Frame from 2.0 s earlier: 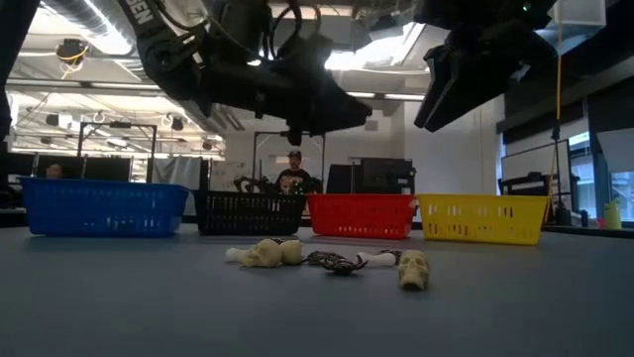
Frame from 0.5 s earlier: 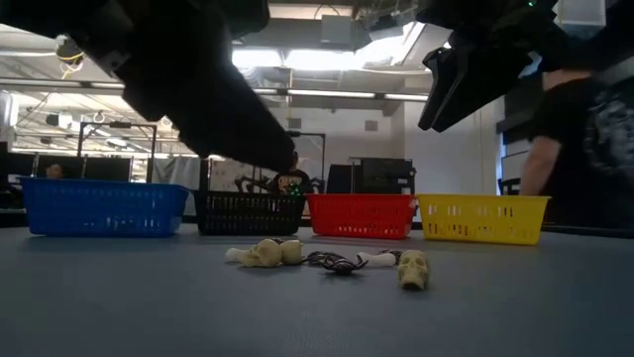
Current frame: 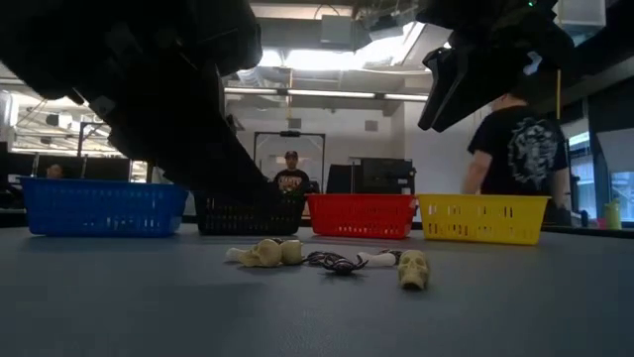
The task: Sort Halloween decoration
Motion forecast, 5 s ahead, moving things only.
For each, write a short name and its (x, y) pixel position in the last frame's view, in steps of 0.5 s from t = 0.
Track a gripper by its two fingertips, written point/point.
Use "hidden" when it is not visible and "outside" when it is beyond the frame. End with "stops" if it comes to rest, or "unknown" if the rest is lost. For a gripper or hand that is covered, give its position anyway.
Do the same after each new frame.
beige toy skull: (263, 254) (263, 254) (267, 255) (260, 174) (214, 81) (142, 123) (130, 142) (121, 173) (112, 204) (107, 222) (107, 222)
robot's left gripper: (277, 210)/(277, 205) (266, 269)/(265, 270) (265, 272)/(264, 273) (275, 171)/(274, 167) (216, 77)/(215, 72) (136, 135)/(135, 134) (132, 141)/(132, 141) (139, 142)/(138, 142) (174, 129)/(175, 126) (232, 102)/(241, 87) (315, 90)/(320, 68)

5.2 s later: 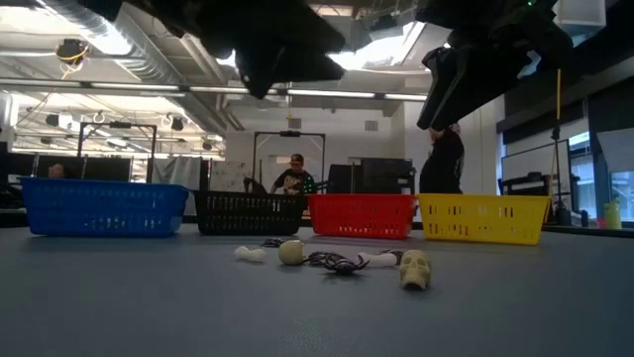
black toy spider: (344, 266) (344, 266) (344, 266) (344, 266) (347, 266) (351, 265) (350, 264) (350, 259) (350, 236) (351, 186) (313, 145)
robot's left gripper: (342, 67)/(340, 41) (354, 149)/(347, 137) (361, 216)/(351, 220) (357, 223)/(344, 232) (348, 255)/(335, 271) (363, 258)/(353, 278) (360, 260)/(356, 269) (364, 253)/(364, 254) (370, 214)/(370, 214) (373, 175)/(374, 175) (331, 93)/(331, 93)

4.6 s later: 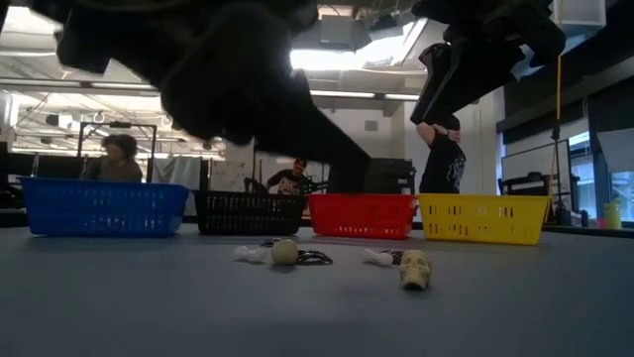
black toy spider: (351, 176) (303, 138) (259, 120) (231, 174) (234, 179) (243, 176) hidden hidden hidden hidden hidden
robot's left gripper: (369, 159)/(369, 159) (321, 80)/(321, 80) (271, 116)/(271, 116) (242, 174)/(242, 174) (251, 169)/(251, 169) (254, 166)/(255, 166) (254, 165)/(257, 165) (288, 109)/(290, 105) (273, 88)/(271, 83) stops
robot's right gripper: (425, 122)/(413, 122) (421, 123)/(411, 121) (416, 122)/(406, 117) (416, 122)/(406, 117) (415, 121)/(405, 116) (412, 118)/(403, 114) (423, 73)/(400, 85) (455, 46)/(413, 73) (423, 114)/(382, 135) (459, 179)/(396, 192) (451, 234)/(385, 230)

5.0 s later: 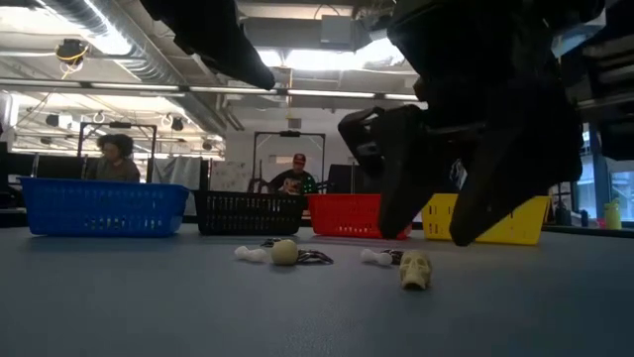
beige toy skull: (415, 270) (415, 270) (415, 270) (414, 271) (301, 170) (209, 89) (194, 93) (171, 134) (166, 157) (160, 177) (152, 195)
robot's left gripper: (273, 84)/(272, 79) (274, 84)/(272, 79) (274, 83)/(273, 77) (272, 65)/(270, 59) outside outside outside outside stops
robot's right gripper: (451, 234)/(385, 230) (449, 279)/(383, 268) (438, 289)/(395, 280) (425, 285)/(403, 281) (310, 178)/(296, 177) (207, 92)/(207, 93) (190, 93)/(193, 94) (172, 136)/(175, 135) (158, 157)/(162, 156) (162, 166)/(166, 164) (161, 171)/(171, 166)

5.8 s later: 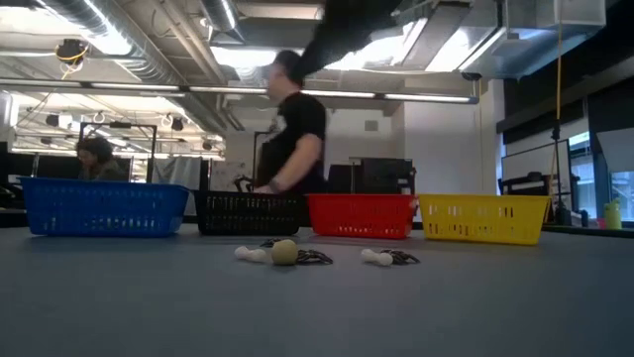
white toy bone: (250, 255) (250, 255) (250, 255) (250, 255) (250, 255) (254, 255) (258, 255) (259, 255) (260, 255) (260, 254) (275, 190)
robot's left gripper: outside (266, 25)/outside (287, 139)/(273, 127) (273, 230)/(258, 235) (264, 251)/(251, 258) (254, 255)/(243, 260) (249, 257)/(246, 258) (249, 256)/(249, 256) (246, 256)/(246, 256) (246, 256)/(246, 256) (263, 183)/(263, 183)
robot's right gripper: (293, 71)/(289, 78) (404, 14)/(387, 29) (469, 96)/(449, 105) (456, 132)/(437, 140) (462, 122)/(438, 135) stops

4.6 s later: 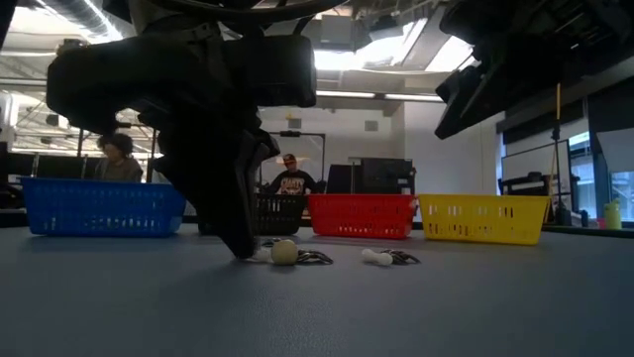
white toy bone: (260, 254) (278, 174) (268, 243) (268, 243) (268, 243) (268, 243) (268, 243) (268, 243) (311, 210) (352, 169) (350, 169)
robot's left gripper: (246, 253)/(246, 253) (277, 168)/(277, 168) (313, 155)/(313, 155) (296, 173)/(296, 171) (281, 219)/(280, 219) (266, 245)/(264, 247) (261, 248)/(259, 250) (260, 249)/(260, 249) (303, 211)/(303, 211) (350, 167)/(350, 167) (348, 168)/(348, 168)
robot's right gripper: (462, 122)/(438, 135) (461, 121)/(438, 134) (460, 120)/(437, 133) (460, 120)/(436, 133) (458, 117)/(435, 131) (457, 117)/(434, 130) (457, 117)/(434, 130) (457, 117)/(434, 130) (457, 116)/(434, 130) (455, 114)/(432, 128) (453, 112)/(430, 126)

